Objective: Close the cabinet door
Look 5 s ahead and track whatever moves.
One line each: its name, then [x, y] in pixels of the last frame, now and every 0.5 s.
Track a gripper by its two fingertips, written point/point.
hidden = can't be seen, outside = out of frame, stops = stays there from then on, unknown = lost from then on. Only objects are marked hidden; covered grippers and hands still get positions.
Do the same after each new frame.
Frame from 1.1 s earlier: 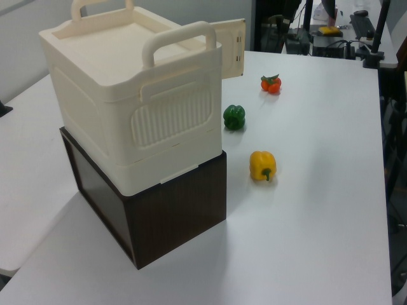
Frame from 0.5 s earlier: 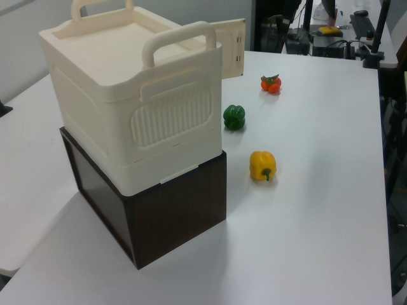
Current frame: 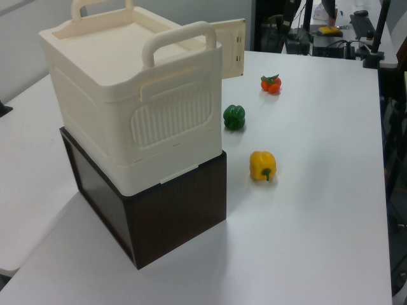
cream plastic cabinet door: [206, 53] [206, 53] [206, 53] [207, 54] [209, 58] [209, 65] [203, 71] [199, 74] hidden hidden hidden
black robot gripper: [283, 34]/[286, 34] [268, 23]/[270, 24] [245, 17]/[247, 18] [230, 26]/[232, 27] [224, 34]/[226, 35] [220, 44]/[223, 45] [216, 55]/[219, 56] [211, 62]/[213, 63] [206, 66]/[208, 68] [209, 74]/[212, 75] [231, 79]/[234, 80]

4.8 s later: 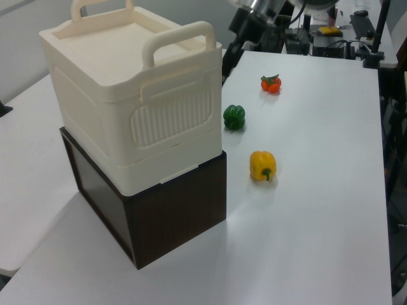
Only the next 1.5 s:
black robot gripper: [218, 84]/[221, 85] [257, 68]/[260, 70] [276, 61]/[279, 61] [276, 54]/[279, 55]

